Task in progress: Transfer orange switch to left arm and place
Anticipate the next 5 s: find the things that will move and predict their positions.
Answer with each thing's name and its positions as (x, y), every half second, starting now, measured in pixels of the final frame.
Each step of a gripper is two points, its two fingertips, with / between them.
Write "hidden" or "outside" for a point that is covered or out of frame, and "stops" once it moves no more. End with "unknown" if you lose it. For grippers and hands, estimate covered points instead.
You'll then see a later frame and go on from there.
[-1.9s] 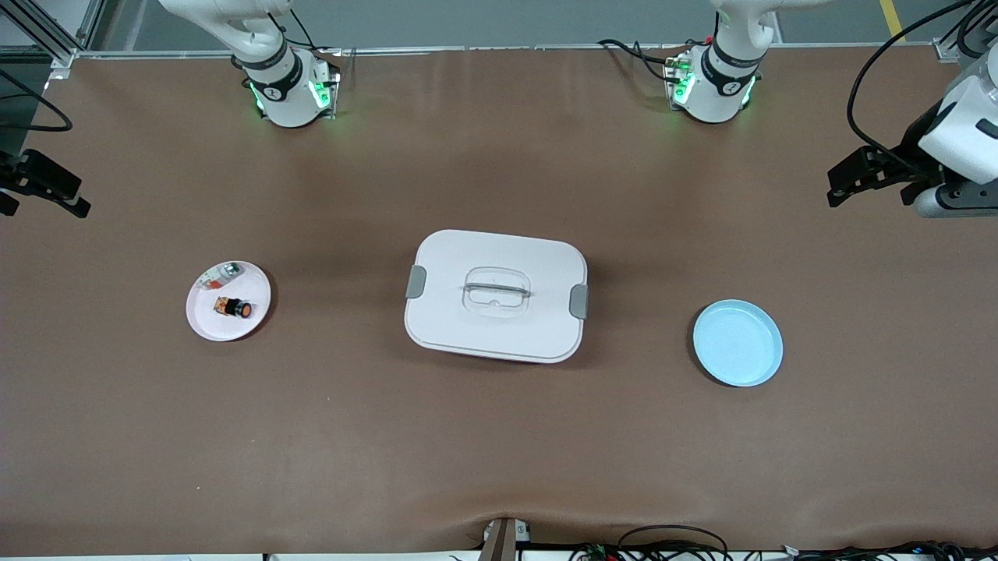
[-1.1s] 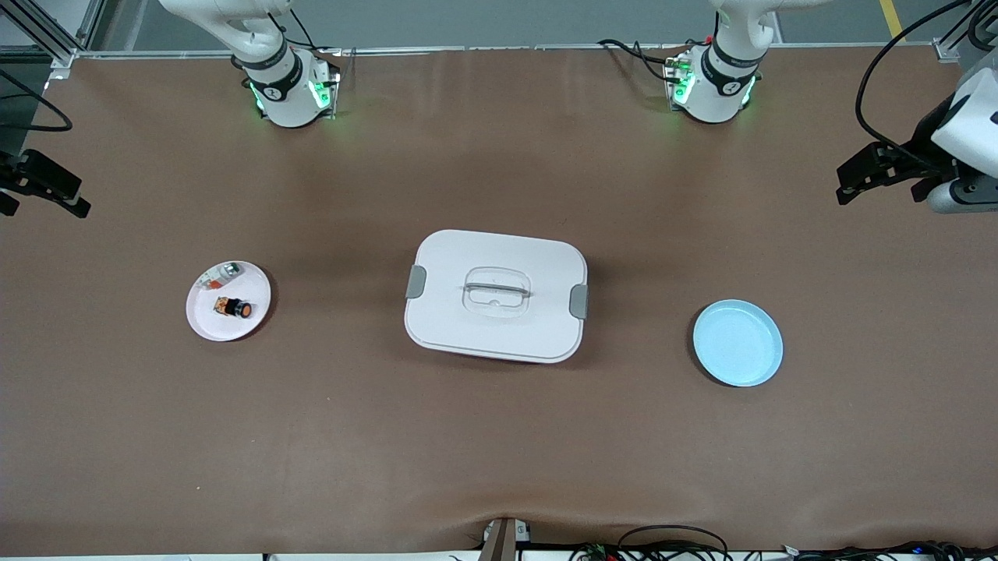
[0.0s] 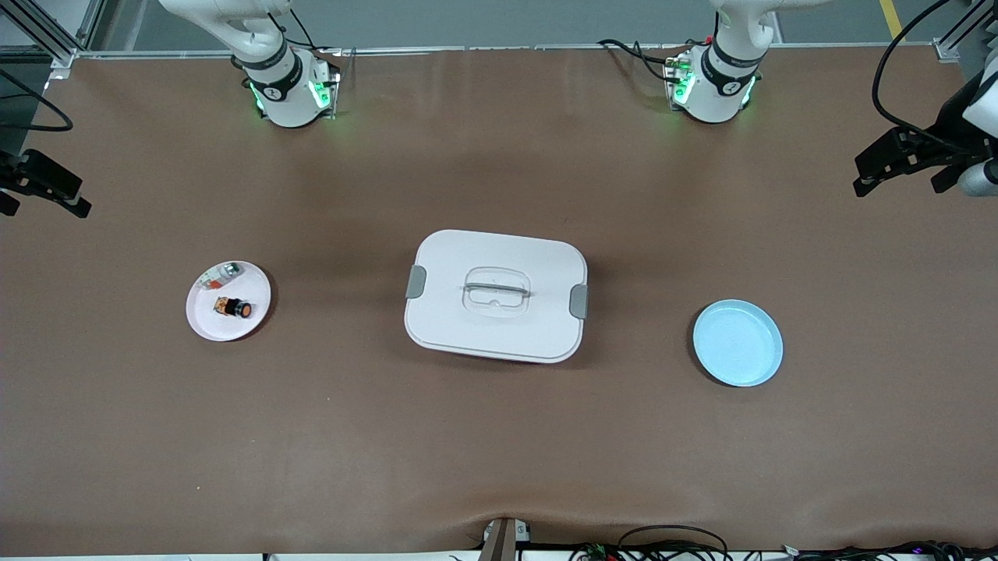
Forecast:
robot's left gripper: (858, 192)/(930, 188) (849, 214)/(917, 210) (847, 215)/(914, 211) (862, 223)/(928, 218) (868, 223)/(935, 218) (861, 223)/(928, 218) (849, 222)/(916, 218) stops
robot's right gripper: (19, 210)/(85, 212) (22, 210)/(88, 212) (55, 215)/(117, 217) (103, 276)/(157, 279) (151, 298)/(199, 301) (182, 305)/(225, 308) (189, 307)/(230, 310) (198, 308)/(237, 311) (208, 307)/(246, 311) (214, 305)/(250, 310) (219, 306)/(248, 310)

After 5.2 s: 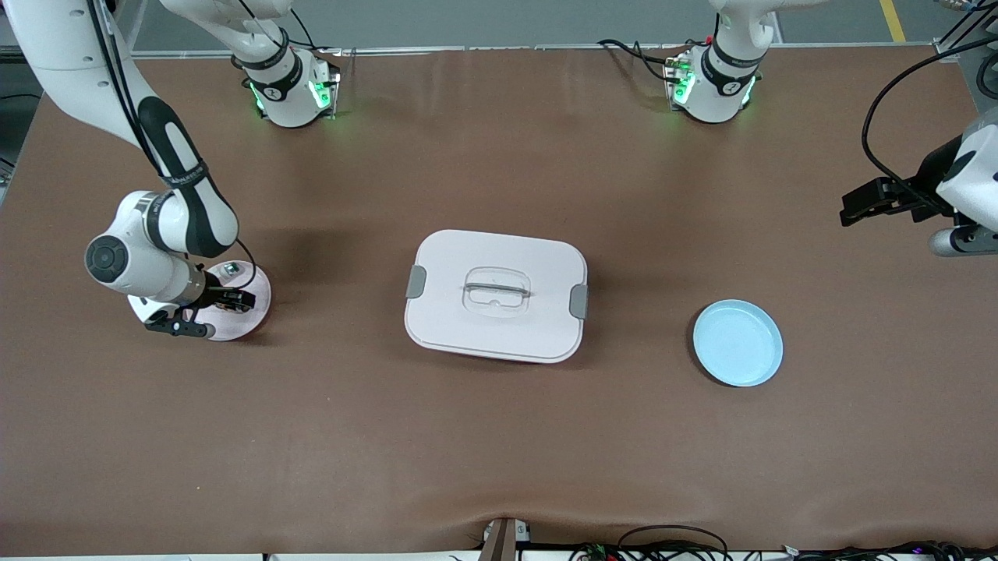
orange and black switch: (237, 299) (217, 282) (237, 251) (336, 216) (446, 183) (515, 179) (550, 178) (576, 177) stops
robot's left gripper: (845, 220)/(910, 216) (832, 228)/(896, 226) (796, 237)/(854, 239) (727, 217)/(773, 228) (671, 215)/(709, 229) (643, 197)/(677, 210) (641, 155)/(669, 171) (627, 150)/(650, 169) (594, 149)/(615, 170) (574, 150)/(593, 169) (555, 157)/(572, 173)
robot's right gripper: (220, 300)/(248, 304) (196, 281)/(228, 284) (205, 241)/(242, 249) (313, 188)/(347, 209) (436, 153)/(462, 183) (514, 154)/(532, 187) (568, 157)/(581, 192) (579, 156)/(591, 191) stops

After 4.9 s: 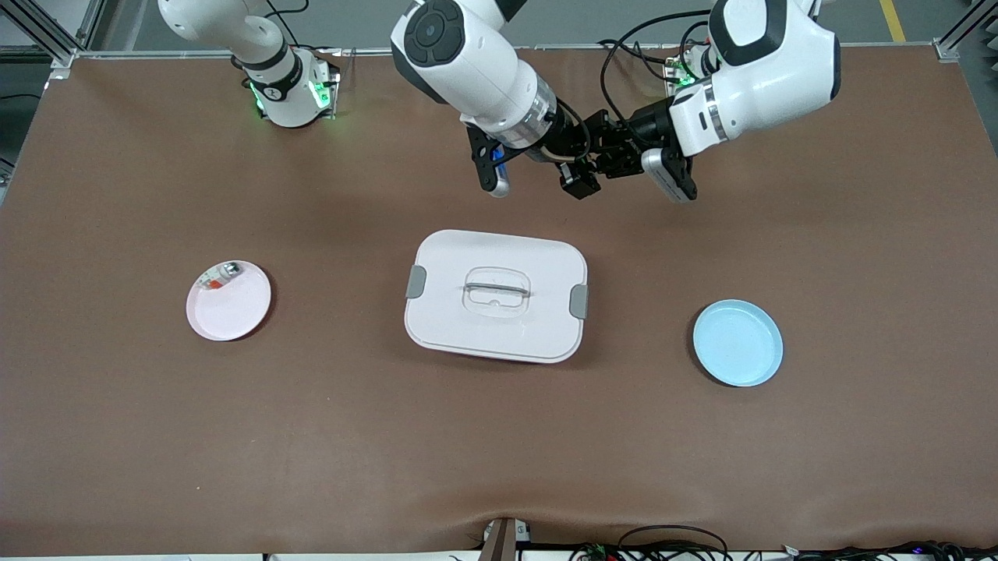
orange and black switch: (579, 176) (579, 177) (580, 179) (580, 182) (597, 199) (676, 259) (747, 313) (746, 325) (744, 336) (743, 343) (741, 346)
robot's left gripper: (555, 157)/(572, 172) (557, 159)/(572, 174) (564, 167)/(575, 177) (565, 169)/(575, 179) (585, 187)/(595, 197) (657, 236)/(669, 246) (738, 304)/(753, 315) (751, 321)/(764, 335) (747, 325)/(754, 340) (743, 336)/(746, 351) (742, 341)/(743, 356)
robot's right gripper: (581, 154)/(594, 189) (581, 155)/(594, 190) (582, 157)/(594, 192) (582, 160)/(594, 195) (581, 158)/(597, 203) (579, 151)/(596, 197) (516, 137)/(548, 176) (425, 155)/(469, 179) (319, 186)/(370, 195) (205, 212)/(259, 212) (117, 211)/(172, 214)

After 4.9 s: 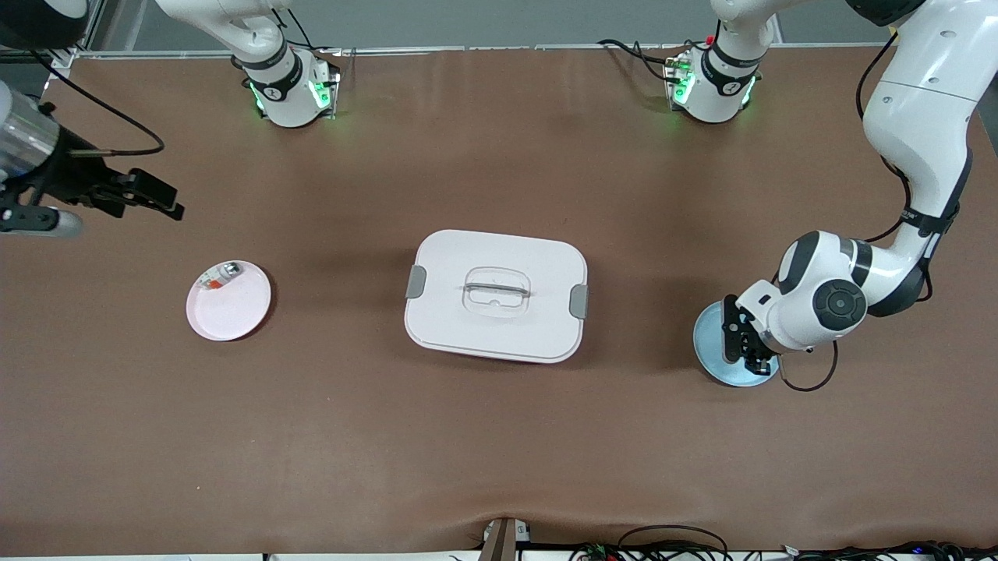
robot's left gripper: (743, 340)/(743, 356) (744, 334)/(746, 363) (752, 339)/(772, 380) (783, 362)/(825, 395) (801, 354)/(851, 377) (838, 313)/(889, 334) (887, 277)/(948, 296) (902, 235)/(964, 240) (866, 226)/(932, 225) (880, 221)/(945, 217) (884, 220)/(949, 217)
robot's right gripper: (125, 212)/(179, 214) (67, 209)/(128, 212) (49, 208)/(110, 212) (31, 206)/(95, 209) stops

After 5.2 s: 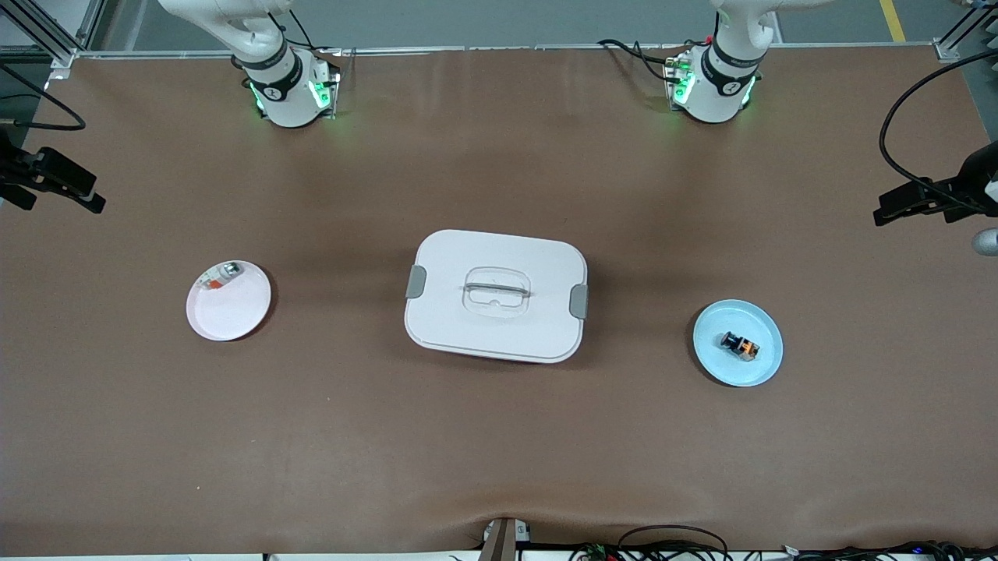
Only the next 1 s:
robot's left gripper: (879, 220)/(943, 217) (870, 219)/(936, 217) (845, 207)/(910, 204)

